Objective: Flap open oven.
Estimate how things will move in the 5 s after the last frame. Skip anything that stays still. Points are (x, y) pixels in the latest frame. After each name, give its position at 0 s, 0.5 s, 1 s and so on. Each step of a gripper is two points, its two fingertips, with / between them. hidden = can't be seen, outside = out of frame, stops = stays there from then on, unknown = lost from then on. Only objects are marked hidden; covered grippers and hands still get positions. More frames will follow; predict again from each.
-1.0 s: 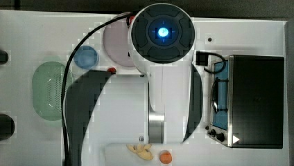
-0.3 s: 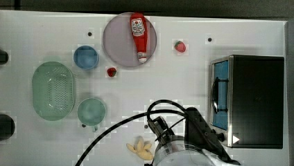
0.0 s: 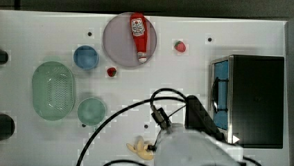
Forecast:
blue oven door with black handle: (220, 94) (220, 94) (220, 94) (220, 94) (220, 94) (220, 94) (218, 94) (209, 94) (200, 94) (195, 94) (195, 94)
gripper: (174, 137)/(166, 124) (188, 120)/(181, 112) (223, 106)/(215, 103) (233, 99)/(224, 98) (232, 100)/(224, 99) (228, 102)/(220, 101) (223, 99)/(216, 99) (206, 94)/(198, 95) (185, 96)/(179, 97) (178, 99)/(172, 99) (168, 89)/(163, 86)

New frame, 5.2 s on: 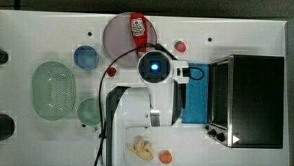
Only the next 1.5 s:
gripper: (164, 79)/(159, 74) (175, 89)/(168, 80) (178, 92)/(172, 83) (175, 94)/(168, 85)

